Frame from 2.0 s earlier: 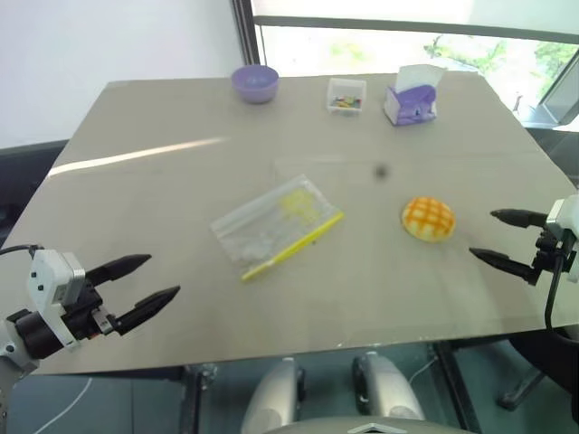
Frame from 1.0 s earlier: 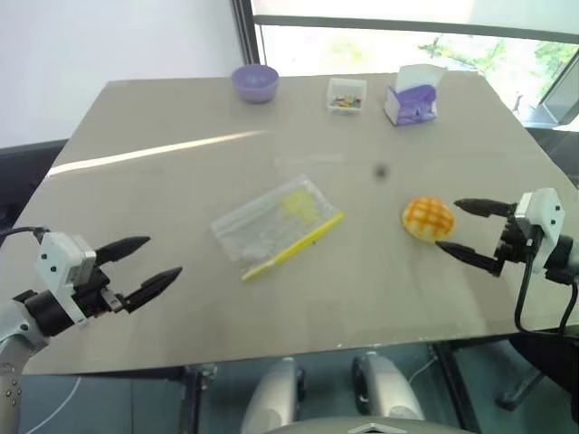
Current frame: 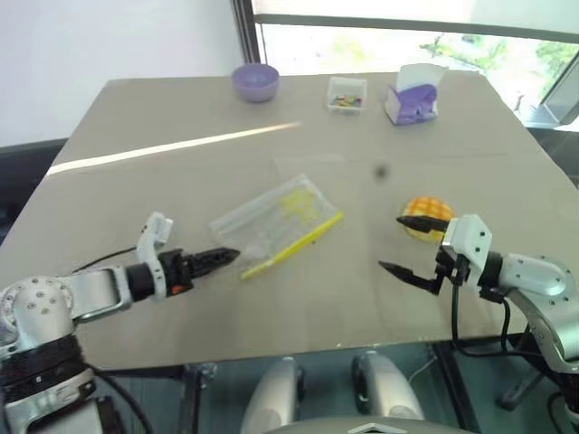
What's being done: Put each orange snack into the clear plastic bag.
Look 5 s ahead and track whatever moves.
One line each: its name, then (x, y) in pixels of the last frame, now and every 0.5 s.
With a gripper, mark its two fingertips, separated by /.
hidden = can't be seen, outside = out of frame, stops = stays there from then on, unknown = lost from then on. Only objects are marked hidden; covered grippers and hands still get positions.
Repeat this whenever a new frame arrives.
clear plastic bag with yellow zipper: (276, 227) (291, 223) (297, 213) (303, 202) (310, 193) (310, 190) (305, 192) (300, 196) (294, 195) (290, 196) (289, 195)
round orange bun: (428, 219) (440, 224) (438, 224) (437, 224) (437, 224) (440, 224) (437, 222) (432, 219) stops
left gripper: (237, 251)/(241, 253) (265, 222)/(246, 248) (268, 211)/(255, 228) (271, 199)/(264, 208) (276, 187)/(273, 192) (275, 185)/(272, 190) (250, 188)/(256, 193) (225, 196)/(244, 208) (255, 206)/(272, 232) (264, 205)/(279, 233) (272, 215)/(278, 223)
right gripper: (396, 219)/(378, 262) (397, 216)/(378, 262) (385, 214)/(367, 257) (373, 211)/(357, 251) (356, 194)/(342, 229) (353, 191)/(347, 212) (352, 194)/(353, 200) (346, 187)/(347, 193) (339, 183)/(340, 188) (332, 180)/(333, 185) (330, 180)/(331, 186)

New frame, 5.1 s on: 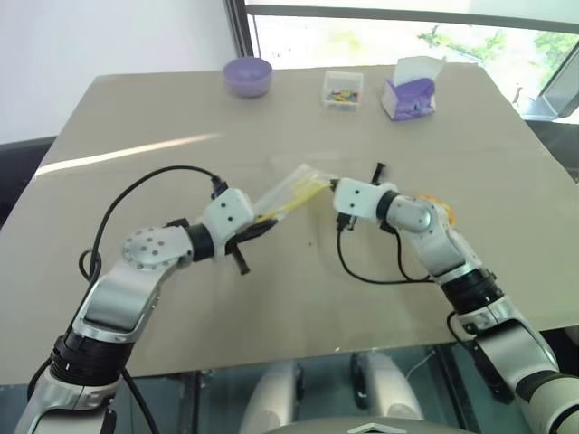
left gripper: (274, 218)/(278, 221) (270, 209)/(272, 212) (269, 200)/(269, 203) (273, 200)/(273, 204) (273, 200)/(274, 204) (273, 200)/(274, 203) (274, 202)/(275, 206) (278, 215)/(279, 219) (281, 229)/(282, 233) (282, 228)/(283, 231) (281, 221)/(282, 225)
right gripper: (330, 181)/(331, 186) (336, 182)/(331, 195) (326, 191)/(325, 195) (306, 189)/(305, 194) (307, 192)/(306, 197) (308, 197)/(307, 202) (309, 201)/(308, 206) (304, 203)/(303, 208) (305, 202)/(303, 205) (304, 208)/(302, 211) (312, 202)/(311, 208)

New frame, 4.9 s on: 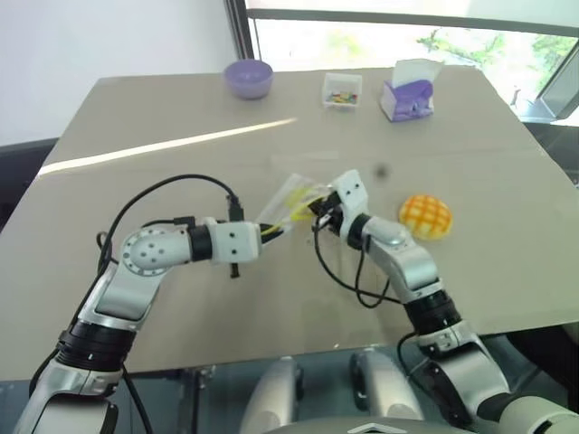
clear plastic bag with yellow zipper: (291, 203) (288, 195) (291, 196) (291, 197) (303, 191) (309, 188) (310, 189) (313, 189) (318, 200) (312, 208) (306, 207)
round orange bun: (425, 217) (425, 217) (428, 217) (427, 217) (428, 218) (426, 218) (415, 215) (358, 205) (343, 204) (340, 211) (327, 215)
left gripper: (282, 227)/(284, 231) (274, 197)/(273, 201) (277, 199)/(275, 203) (277, 200)/(275, 204) (278, 197)/(277, 201) (282, 192)/(281, 197) (282, 192)/(281, 196) (286, 190)/(285, 194) (299, 215)/(300, 219) (295, 227)/(294, 231) (295, 222)/(293, 226)
right gripper: (309, 203)/(308, 207) (320, 198)/(322, 213) (324, 193)/(319, 218) (327, 187)/(314, 222) (389, 177)/(366, 208) (430, 198)/(402, 220) (425, 208)/(406, 221) (372, 200)/(358, 216) (356, 196)/(344, 211) (351, 203)/(342, 218) (337, 208)/(326, 220)

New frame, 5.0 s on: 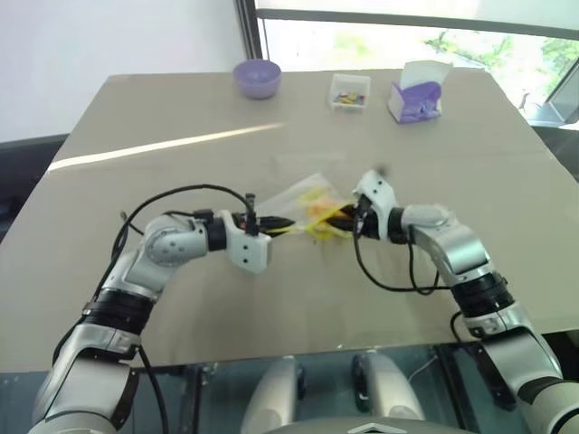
clear plastic bag with yellow zipper: (306, 207) (303, 201) (306, 196) (308, 191) (310, 186) (316, 162) (322, 138) (333, 129) (325, 165) (325, 158) (335, 143)
round orange bun: (327, 215) (320, 198) (321, 192) (322, 192) (323, 187) (331, 162) (339, 137) (349, 128) (345, 169) (340, 169) (350, 148)
left gripper: (295, 222)/(293, 226) (297, 219)/(295, 223) (298, 209)/(296, 214) (287, 188)/(286, 192) (285, 182)/(284, 186) (285, 157)/(284, 162) (284, 132)/(284, 137) (291, 125)/(290, 131) (291, 147)/(290, 154) (296, 131)/(298, 135) (296, 123)/(297, 128)
right gripper: (337, 208)/(326, 220) (331, 196)/(321, 205) (334, 187)/(321, 201) (354, 171)/(335, 204) (366, 170)/(354, 200) (370, 150)/(363, 172) (375, 131)/(372, 143) (387, 122)/(386, 129) (382, 161)/(381, 167) (386, 149)/(384, 155) (403, 123)/(402, 128)

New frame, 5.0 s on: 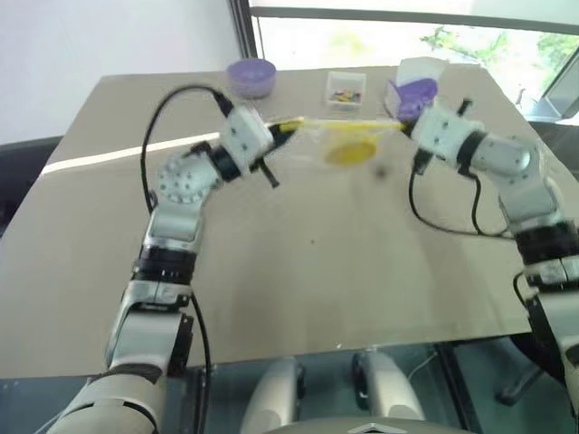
clear plastic bag with yellow zipper: (335, 143) (337, 184) (339, 202) (340, 203) (338, 200) (335, 197) (335, 196) (334, 197) stops
round orange bun: (350, 148) (351, 181) (352, 195) (354, 195) (353, 195) (350, 194) (350, 195) (350, 197) (350, 201) stops
left gripper: (296, 123)/(297, 128) (301, 186)/(297, 194) (301, 205)/(299, 226) (300, 195)/(305, 234) (305, 195)/(312, 227) (309, 200)/(315, 217) (313, 207)/(314, 211) (315, 206)/(315, 210) stops
right gripper: (403, 123)/(402, 128) (404, 182)/(397, 198) (376, 204)/(369, 226) (338, 214)/(334, 237) (332, 218)/(330, 234) (330, 211)/(330, 217) (328, 204)/(327, 214) (325, 198)/(323, 212) (325, 199)/(322, 212) (327, 191)/(321, 218) (327, 196)/(323, 219)

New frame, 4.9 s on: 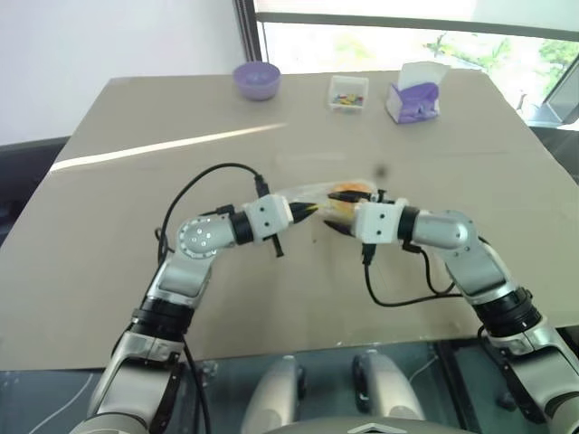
right gripper: (327, 195)/(323, 221) (326, 199)/(324, 213) (324, 198)/(323, 212) (323, 198)/(322, 211) (324, 196)/(323, 209) (324, 198)/(324, 206) (325, 199)/(325, 205) (335, 200)/(335, 206) (351, 200)/(351, 206) (367, 200)/(367, 206) (383, 201)/(383, 206)

